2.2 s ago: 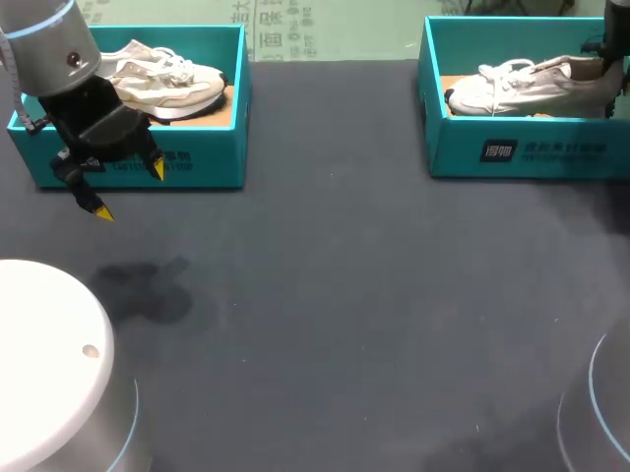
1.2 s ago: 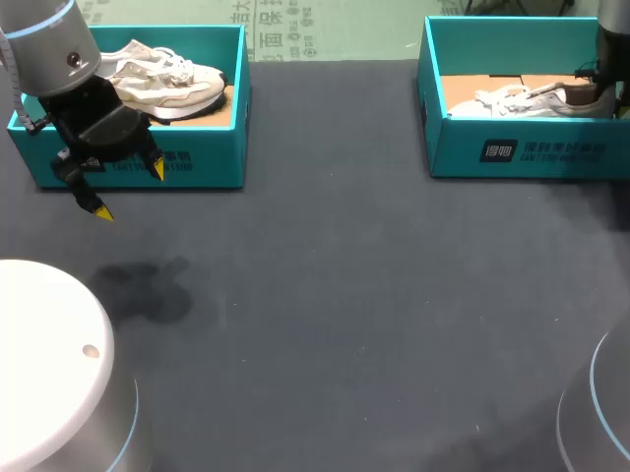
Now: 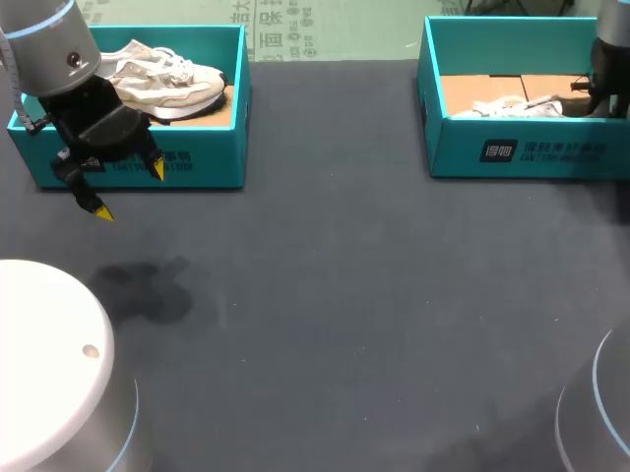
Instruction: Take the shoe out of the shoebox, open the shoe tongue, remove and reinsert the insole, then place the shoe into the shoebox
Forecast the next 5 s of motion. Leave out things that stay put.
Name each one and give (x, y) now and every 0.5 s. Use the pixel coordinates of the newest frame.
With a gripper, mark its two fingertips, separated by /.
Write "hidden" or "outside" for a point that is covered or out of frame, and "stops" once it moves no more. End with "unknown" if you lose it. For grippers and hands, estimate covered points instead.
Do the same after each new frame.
robot's left gripper: (155, 177)/(112, 214) (155, 177)/(112, 214) (155, 177)/(112, 214) (155, 177)/(112, 214) (155, 177)/(112, 214) (155, 177)/(112, 214) (155, 177)/(112, 214) (119, 145)/(69, 176) (89, 107)/(36, 125) (89, 83)/(37, 98) (77, 59)/(27, 62)
robot's right gripper: (598, 129)/(610, 129) (593, 123)/(615, 122) (578, 109)/(625, 108) (570, 76)/(622, 76) (570, 57)/(628, 56) (572, 54)/outside stops

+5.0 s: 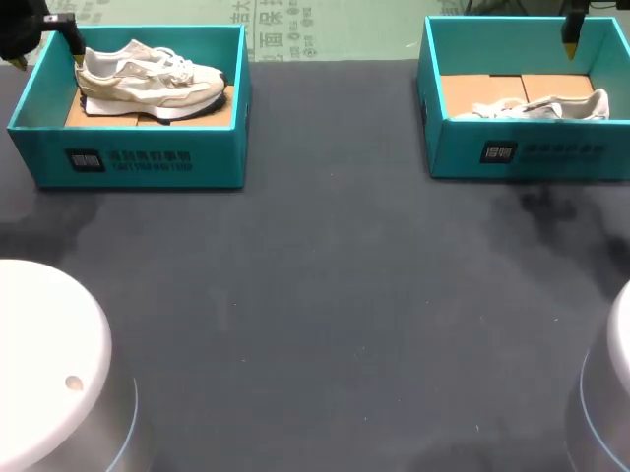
robot's left gripper: (77, 59)/(27, 62) (81, 36)/(34, 37) (91, 42)/(45, 40) (102, 50)/(58, 48) (105, 59)/(72, 57) (101, 65)/(72, 63) (99, 75)/(74, 73) (95, 82)/(77, 80) (88, 81)/(81, 80) (82, 81)/(74, 80) (82, 71)/(74, 70)

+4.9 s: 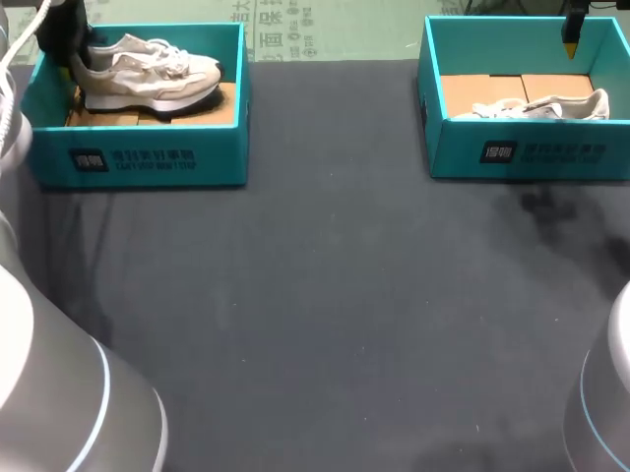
white and beige sneaker: (145, 77) (144, 55) (136, 29) (129, 11) (127, 19) (135, 51) (154, 107) (186, 163) (232, 217) (263, 242) (298, 278)
robot's left gripper: (81, 74)/(73, 73) (80, 53)/(72, 52) (67, 23)/(58, 22) outside (44, 11)/(34, 10) (35, 42)/(23, 40) (58, 110)/(46, 107) (72, 143)/(60, 140) (129, 193)/(117, 190) (157, 210)/(146, 207) (204, 260)/(193, 257)

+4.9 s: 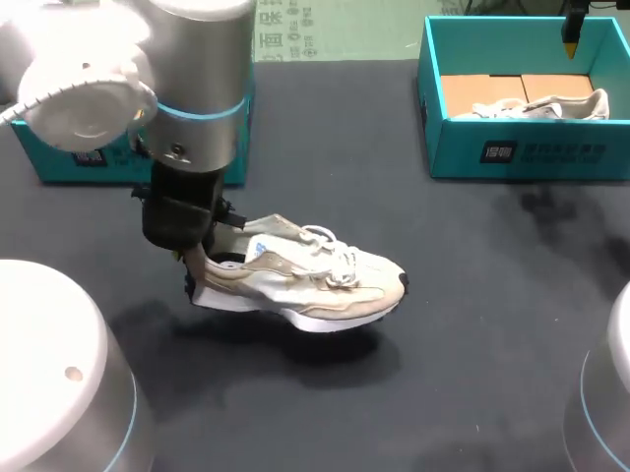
white and beige sneaker: (292, 275) (320, 290) (347, 306) (359, 312) stops
robot's left gripper: (189, 255)/(178, 252) (242, 268)/(232, 265) (267, 292)/(258, 290) (270, 295)/(261, 293) (280, 297)/(256, 292) (300, 280)/(243, 277) (266, 257)/(206, 276) (247, 260)/(190, 286) (220, 252)/(176, 294) (223, 242)/(202, 292) (217, 248)/(213, 293)

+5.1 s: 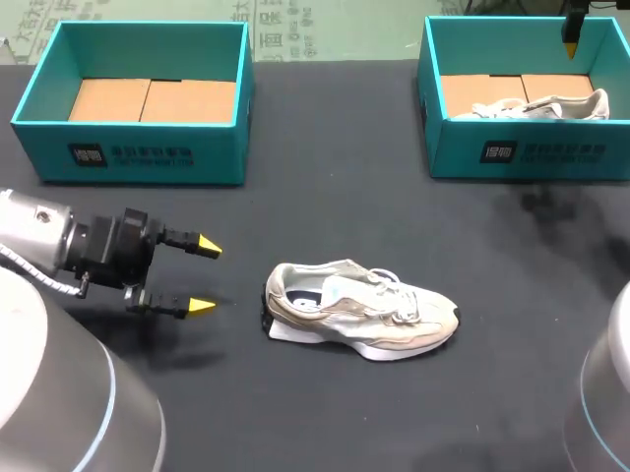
robot's left gripper: (219, 255)/(213, 302) (227, 260)/(219, 303) (239, 266)/(236, 309) (264, 271)/(260, 314) (278, 279)/(272, 321) (283, 281)/(279, 324) (297, 282)/(294, 325) (305, 284)/(301, 327) (311, 285)/(306, 328) stops

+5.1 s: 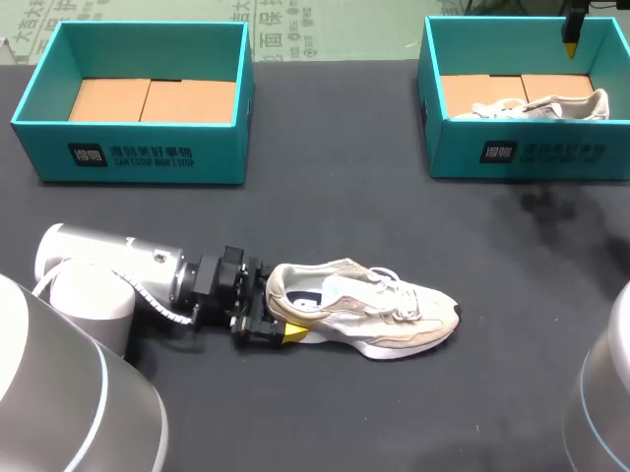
robot's right gripper: (573, 54)/outside (570, 57)/(628, 58) (495, 85)/(557, 88) (458, 108)/(521, 110) (439, 140)/(501, 144) (418, 185)/(481, 193) (389, 213)/(452, 222) (329, 253)/(393, 261) (323, 260)/(386, 264) (307, 266)/(369, 268) (307, 272)/(366, 272)

